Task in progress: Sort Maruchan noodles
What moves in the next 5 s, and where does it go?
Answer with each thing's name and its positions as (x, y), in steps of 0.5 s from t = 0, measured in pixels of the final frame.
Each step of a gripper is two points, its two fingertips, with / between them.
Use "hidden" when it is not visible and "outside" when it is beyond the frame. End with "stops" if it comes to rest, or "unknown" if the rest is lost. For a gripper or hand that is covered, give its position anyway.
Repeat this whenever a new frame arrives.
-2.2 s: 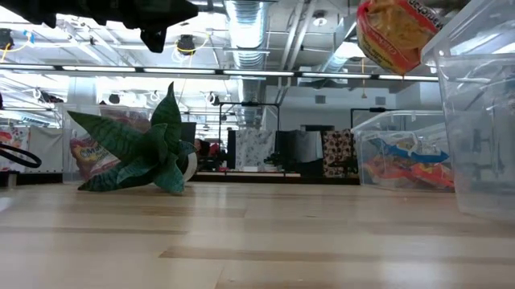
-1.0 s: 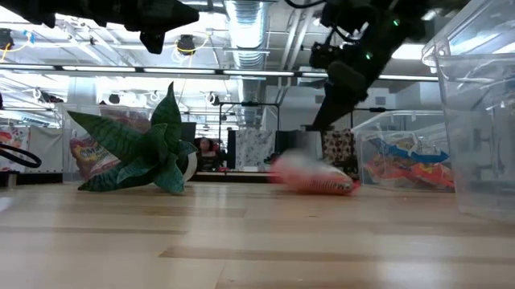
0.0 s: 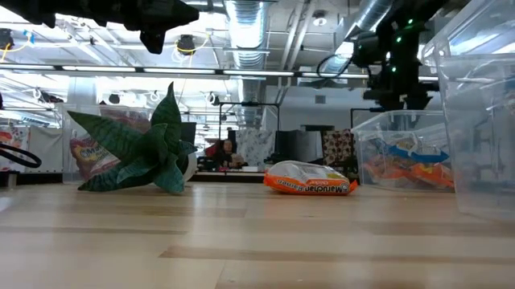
blue and yellow snack bag: (409, 149) (412, 138) (415, 126) (420, 95) (440, 17) hidden hidden (492, 124) (492, 141) (492, 155) (492, 160)
robot's right gripper: (396, 129)/(412, 125) (394, 147)/(409, 142) (406, 144)/(406, 144) (406, 87)/(406, 87) (414, 6)/(414, 7) outside outside (454, 41)/(457, 49) outside outside outside

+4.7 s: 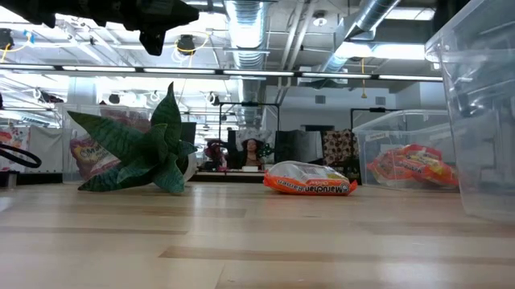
orange Maruchan ramen packet: (310, 178) (310, 178) (310, 178) (310, 178) (310, 178) (310, 178) (310, 178) (310, 178) (310, 178) (309, 166) (309, 137)
blue and yellow snack bag: (492, 157) (491, 163) (463, 125) (420, 61) hidden hidden hidden hidden hidden hidden hidden
robot's left gripper: (198, 13)/(198, 13) (198, 13)/(198, 13) (198, 13)/(198, 13) (198, 13)/(198, 13) (198, 13)/(198, 13) (198, 13)/(198, 13) outside outside outside (175, 2)/(175, 2) (177, 6)/(177, 6)
robot's right gripper: outside outside (495, 119)/(495, 119) outside outside outside (326, 80)/(326, 81) (296, 157)/(296, 155) (296, 157)/(295, 157) (293, 173)/(291, 170) (297, 172)/(297, 172)

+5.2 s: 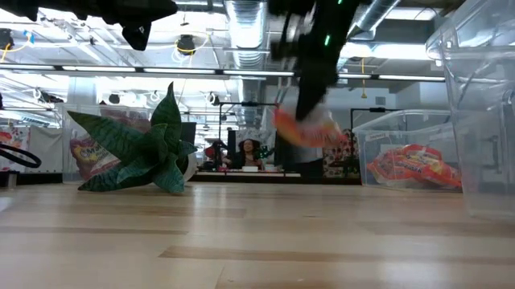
orange Maruchan ramen packet: (308, 125) (373, 100) (412, 100) (399, 143) stops
robot's left gripper: (177, 7)/(177, 7) (176, 8)/(176, 8) (178, 11)/(178, 11) (178, 13)/(178, 13) (171, 28)/(171, 28) (141, 52)/(141, 52) (135, 63)/(135, 63) (135, 64)/(135, 64) (135, 65)/(135, 65) (135, 66)/(135, 66) (131, 77)/(131, 77)
robot's right gripper: (299, 138)/(299, 138) (363, 55)/(363, 55) (409, 90)/(411, 89) (402, 95)/(411, 92) (385, 50)/(392, 53) (384, 44)/(385, 45) (392, 51)/(392, 51) (393, 68)/(393, 68) (401, 80)/(400, 81) (410, 81)/(410, 82) (409, 95)/(407, 96)

